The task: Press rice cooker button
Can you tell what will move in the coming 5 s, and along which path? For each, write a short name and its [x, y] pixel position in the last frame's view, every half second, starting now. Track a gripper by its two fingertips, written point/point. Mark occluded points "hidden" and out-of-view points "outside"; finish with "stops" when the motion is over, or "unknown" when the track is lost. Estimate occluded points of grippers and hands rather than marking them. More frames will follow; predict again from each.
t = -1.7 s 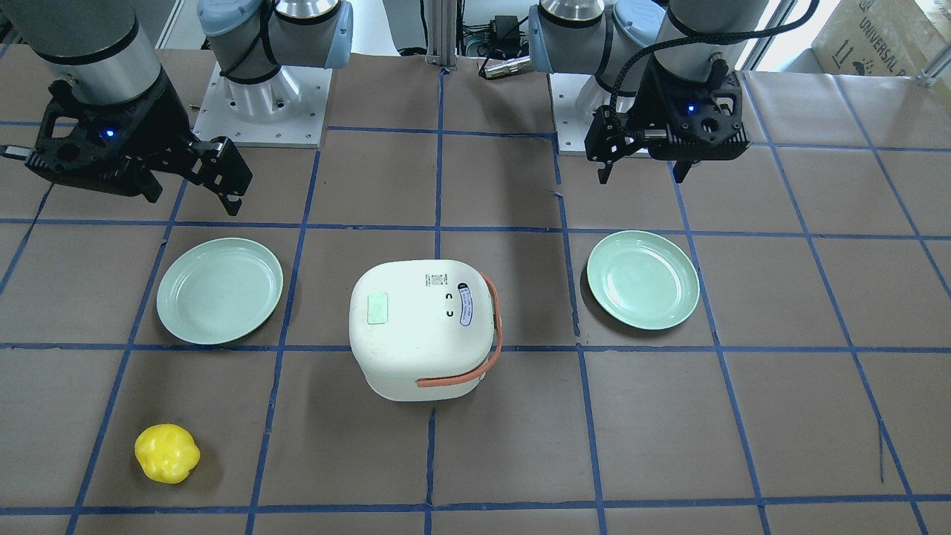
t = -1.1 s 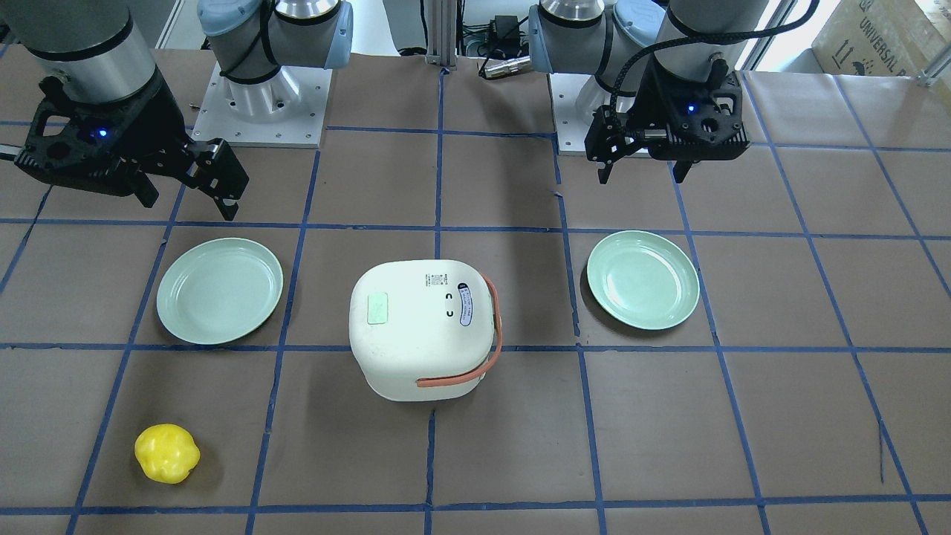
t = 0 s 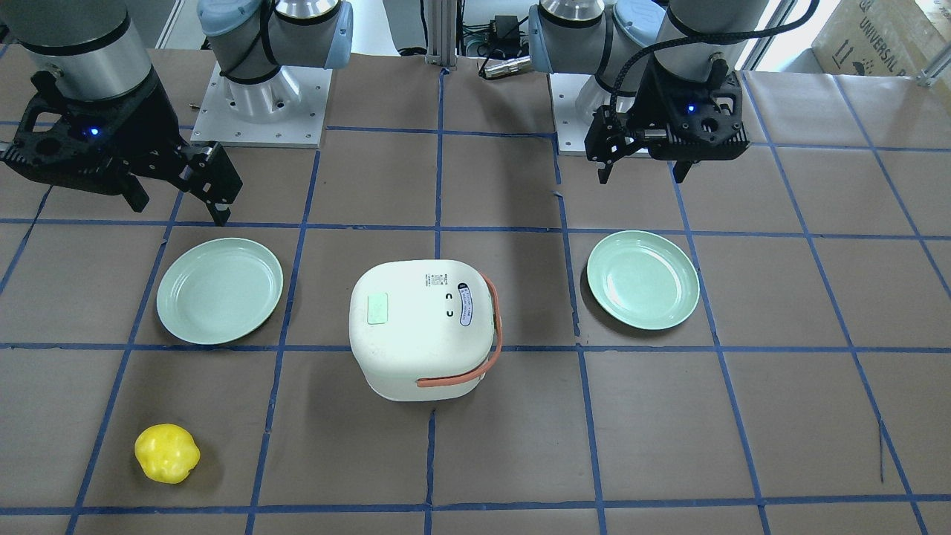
robot's right gripper: [220, 221]/[144, 207] [217, 231]/[140, 217] [218, 235]/[141, 222] [214, 248]/[137, 234] [238, 249]/[165, 241] [236, 253]/[178, 248] [239, 261]/[233, 261] [293, 278]/[292, 278] [330, 290]/[330, 290] [342, 297]/[342, 297] [356, 306]/[355, 306]

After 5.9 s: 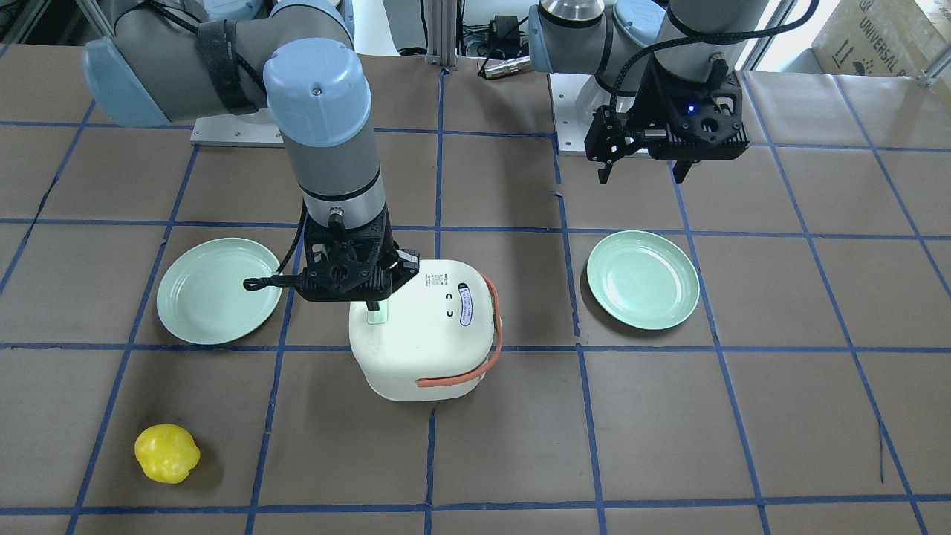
robot's right gripper: [374, 305]/[373, 305] [376, 304]/[375, 304] [377, 310]/[377, 310] [377, 311]/[377, 311] [379, 302]/[378, 302] [344, 281]/[338, 281] [315, 283]/[258, 279] [244, 290]/[165, 277] [227, 277]/[147, 269] [244, 260]/[167, 253] [249, 259]/[173, 253]

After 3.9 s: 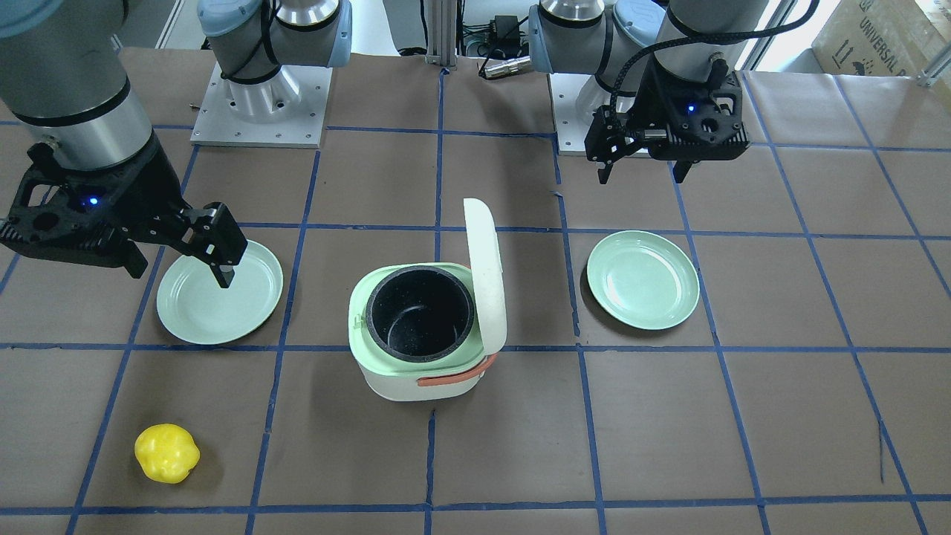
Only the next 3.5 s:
robot's right gripper: [225, 282]/[144, 273] [241, 263]/[164, 256] [246, 259]/[170, 253] [250, 258]/[173, 252] [249, 254]/[172, 249] stops

